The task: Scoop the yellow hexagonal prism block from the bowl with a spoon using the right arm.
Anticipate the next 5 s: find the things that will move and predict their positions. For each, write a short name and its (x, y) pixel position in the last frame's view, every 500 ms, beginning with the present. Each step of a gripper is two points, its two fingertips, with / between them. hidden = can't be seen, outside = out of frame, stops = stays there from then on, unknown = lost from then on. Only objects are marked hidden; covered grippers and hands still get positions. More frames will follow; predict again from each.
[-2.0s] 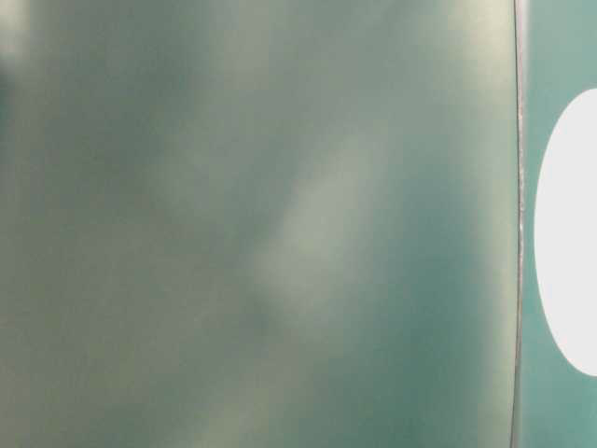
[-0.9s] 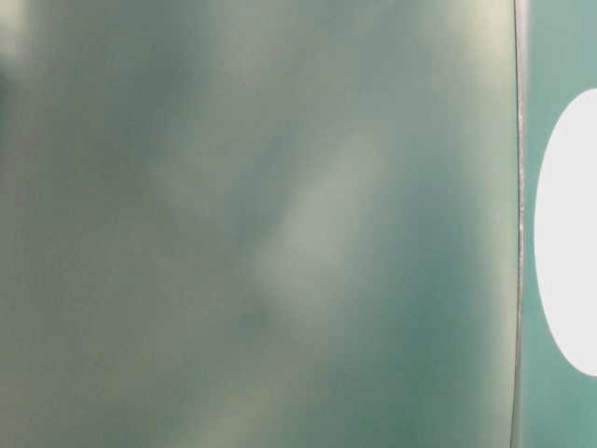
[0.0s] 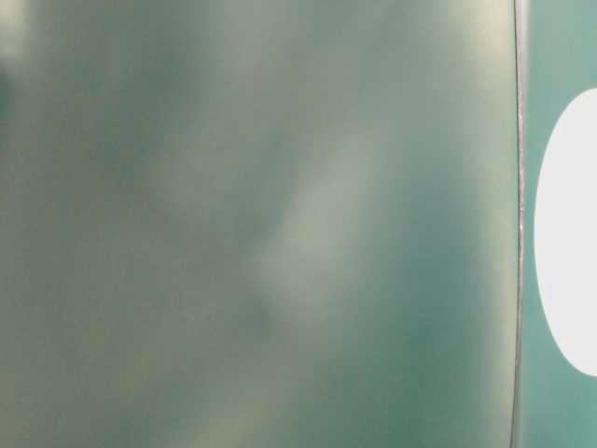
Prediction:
red spoon: hidden hidden hidden hidden hidden hidden hidden hidden hidden (482, 55) (419, 92)
robot's right gripper: outside outside outside outside outside outside outside outside outside outside (377, 27)/(386, 46)

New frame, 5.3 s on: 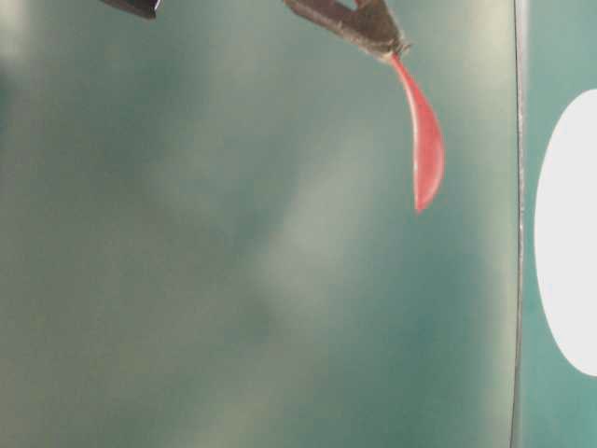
red spoon: (418, 105) (476, 121) (507, 124) (532, 124) (553, 121) (563, 106) (576, 101) (580, 110) (577, 123) (575, 144) (576, 176)
robot's right gripper: (373, 48)/(384, 63) (424, 65)/(434, 81) (479, 96)/(481, 107) (500, 88)/(494, 95) (506, 86)/(498, 94) (536, 81)/(524, 90) (561, 76)/(545, 85) (570, 94)/(553, 99) (560, 133)/(543, 134) (574, 131)/(555, 133) (581, 157)/(561, 157)

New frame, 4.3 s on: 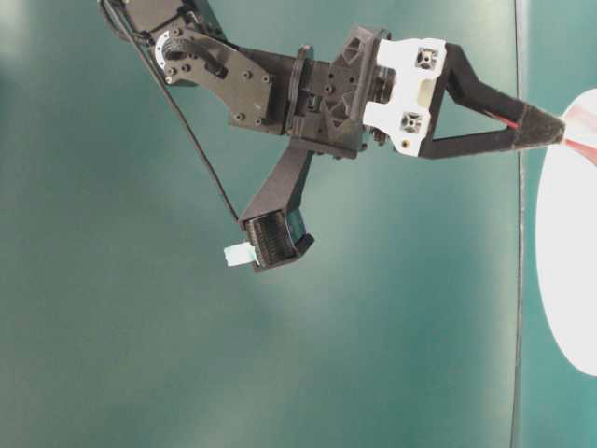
red spoon: (575, 133) (576, 165) (577, 197) (574, 221) (558, 215) (521, 207) (452, 197) (383, 188) (355, 184) stops
yellow hexagonal block: hidden hidden hidden hidden hidden (536, 285) (461, 261) (386, 237) (355, 228) stops
robot's right gripper: (562, 133)/(545, 133) (581, 136)/(561, 139) (567, 202)/(549, 195) (565, 225)/(547, 216) (568, 194)/(548, 189) (492, 171)/(482, 170) (399, 147)/(400, 149) (324, 134)/(334, 139) stops

